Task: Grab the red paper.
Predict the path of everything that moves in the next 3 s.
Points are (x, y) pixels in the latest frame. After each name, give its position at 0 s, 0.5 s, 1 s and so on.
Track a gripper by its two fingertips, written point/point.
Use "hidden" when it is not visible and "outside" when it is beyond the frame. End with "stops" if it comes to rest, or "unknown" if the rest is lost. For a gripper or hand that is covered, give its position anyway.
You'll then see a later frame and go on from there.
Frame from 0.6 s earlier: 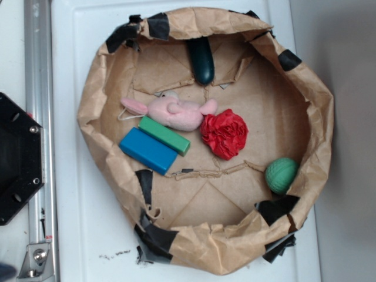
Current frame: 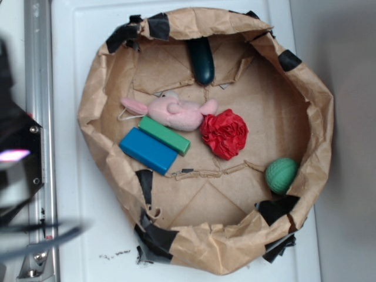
crumpled red paper: (224, 134) (226, 135) (229, 135) (237, 149) (246, 163) (243, 137) (234, 83)
green textured ball: (283, 176) (283, 176) (283, 176) (284, 177) (286, 179) (285, 174) (284, 166)
robot's right gripper: (22, 87)/(24, 177) (193, 77)/(183, 139) (227, 115)/(213, 163) (235, 158)/(215, 205) (251, 161)/(231, 203) (242, 158)/(231, 189) (203, 74)/(202, 116)

